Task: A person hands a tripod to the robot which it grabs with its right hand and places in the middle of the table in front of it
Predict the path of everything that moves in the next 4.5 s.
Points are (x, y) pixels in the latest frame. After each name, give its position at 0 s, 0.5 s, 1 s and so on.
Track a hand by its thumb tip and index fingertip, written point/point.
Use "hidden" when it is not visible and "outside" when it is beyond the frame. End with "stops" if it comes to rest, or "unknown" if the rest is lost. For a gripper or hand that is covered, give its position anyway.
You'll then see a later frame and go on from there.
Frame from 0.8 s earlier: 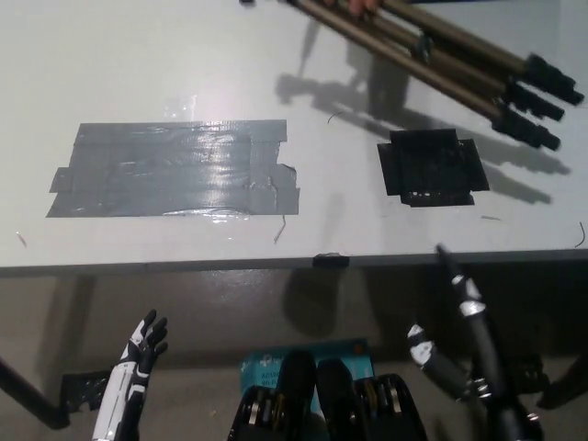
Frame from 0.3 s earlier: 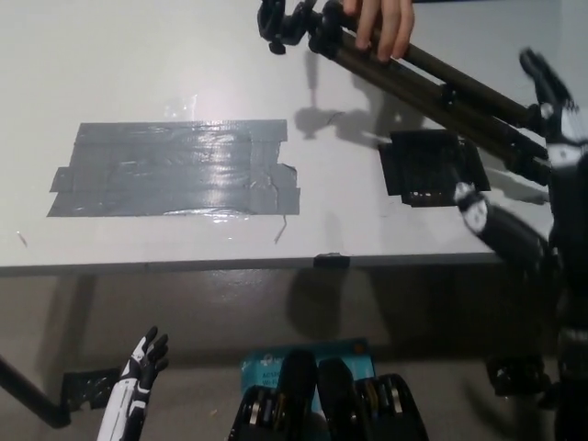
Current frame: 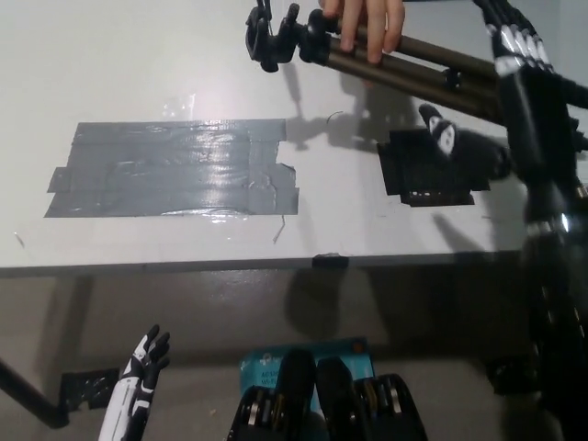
folded bronze and black tripod: (426, 76) (418, 74) (415, 76) (417, 82) (435, 109) (444, 135) (445, 157) (448, 161) (449, 164) (448, 166)
left robot hand: (168, 360)/(157, 326) (170, 349)/(160, 316) (173, 345)/(163, 311) (175, 346)/(164, 311) (178, 346)/(165, 311) (180, 338)/(168, 303) (182, 340)/(171, 304) (183, 342)/(172, 305) stops
right robot hand: (424, 107)/(470, 0) (424, 123)/(447, 16) (429, 123)/(443, 44) (432, 122)/(445, 58) (444, 142)/(450, 81) (459, 166)/(458, 100) (459, 185)/(454, 112) (454, 193)/(458, 111) (456, 158)/(480, 55) (462, 162)/(507, 26)
human hand: (367, 74)/(389, 51) (359, 83)/(382, 56) (362, 91)/(396, 58) (362, 92)/(406, 57) outside outside outside outside outside outside

